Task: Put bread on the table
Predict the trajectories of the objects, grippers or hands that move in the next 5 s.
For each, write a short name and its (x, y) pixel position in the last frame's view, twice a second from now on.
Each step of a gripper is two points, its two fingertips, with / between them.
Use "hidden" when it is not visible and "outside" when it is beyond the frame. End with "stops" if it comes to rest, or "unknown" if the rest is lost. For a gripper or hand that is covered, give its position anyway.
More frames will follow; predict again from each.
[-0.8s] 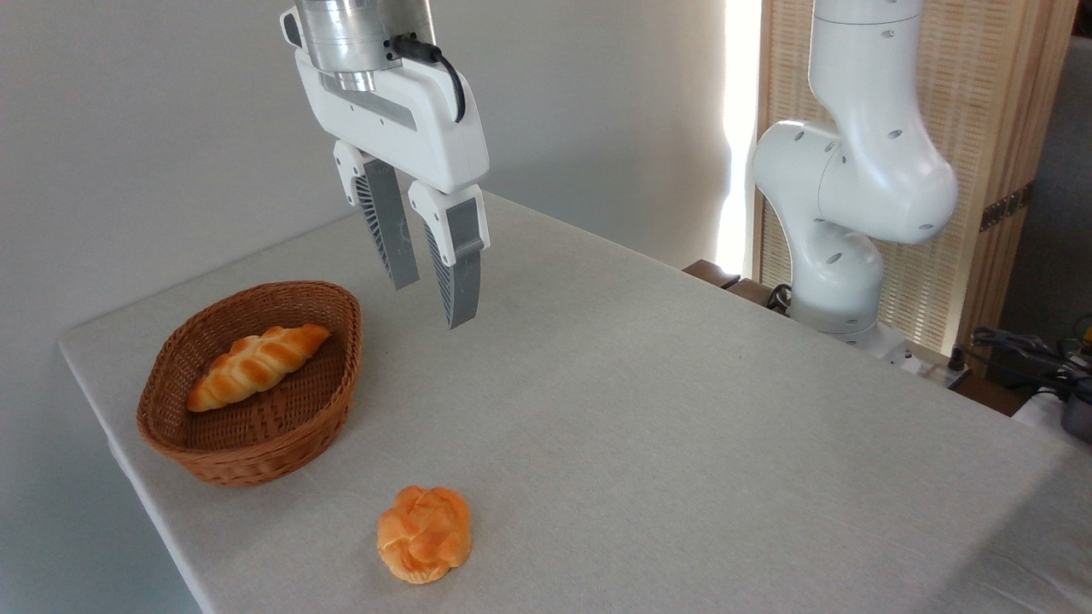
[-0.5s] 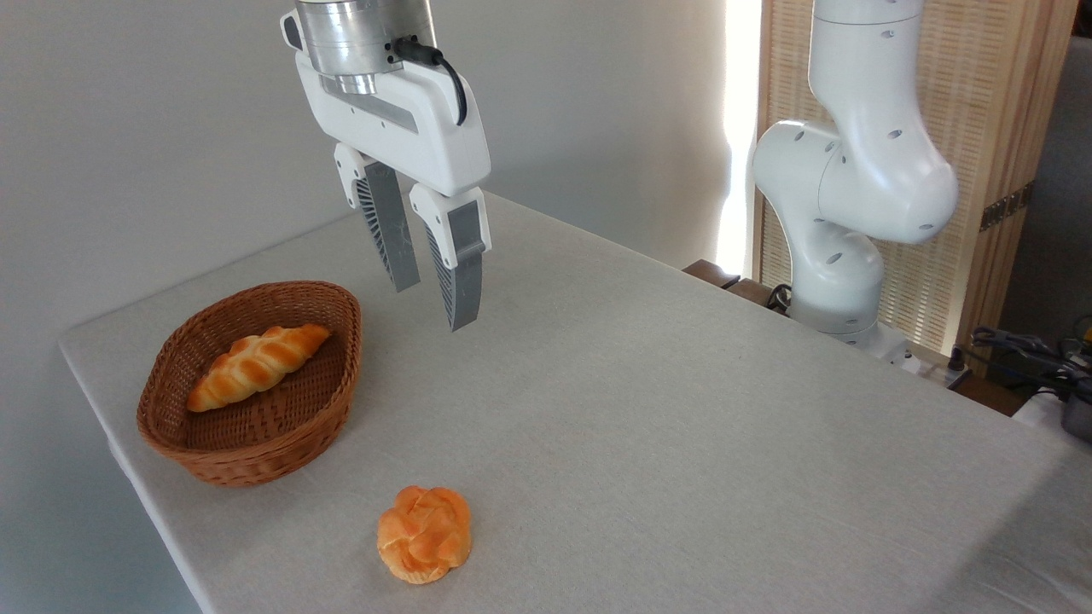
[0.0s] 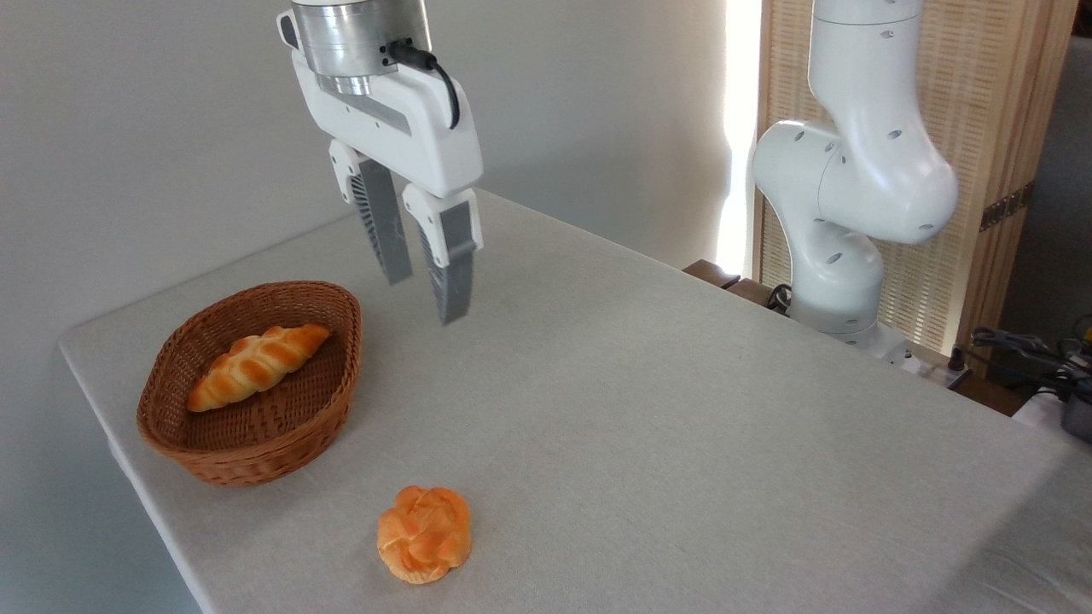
long golden croissant: (256, 365) (256, 365) (256, 366) (256, 369) (257, 370) (289, 358) (329, 343) (372, 334) (430, 347) (489, 361) (536, 372)
robot gripper: (398, 281)/(452, 321) (281, 275)/(319, 325) (248, 301)/(276, 349) (267, 339)/(289, 378) (274, 344)/(294, 377) (307, 334)/(323, 359) (347, 320)/(358, 337) (388, 308)/(395, 321) (434, 305)/(442, 332) (480, 301)/(489, 343) (511, 296)/(521, 349)

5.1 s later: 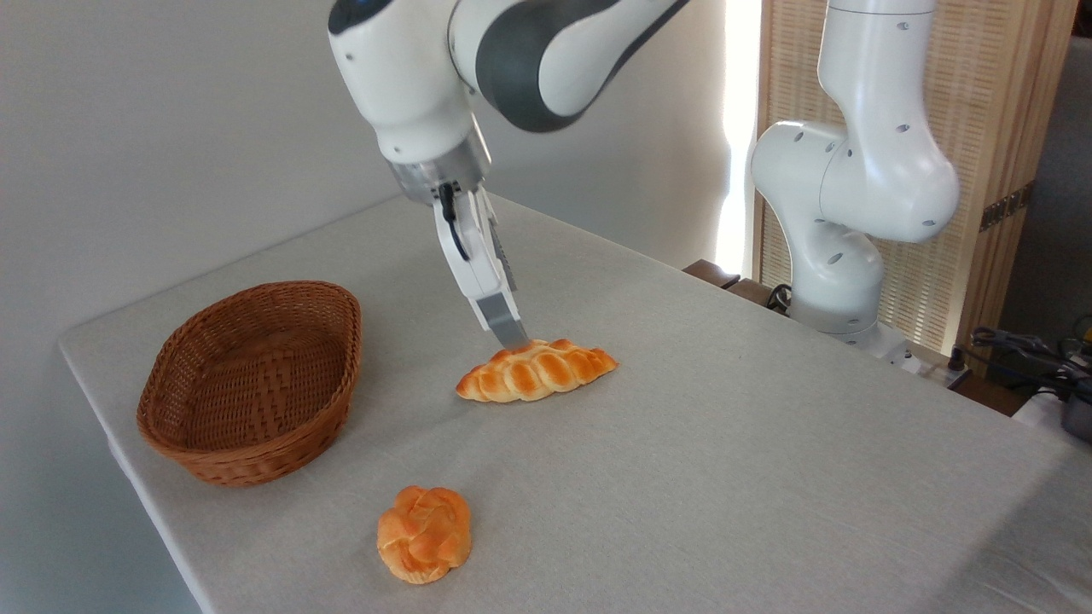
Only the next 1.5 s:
robot gripper: (505, 293)/(515, 346) (413, 259)/(454, 310) (389, 290)/(444, 331) (405, 291)/(461, 333)

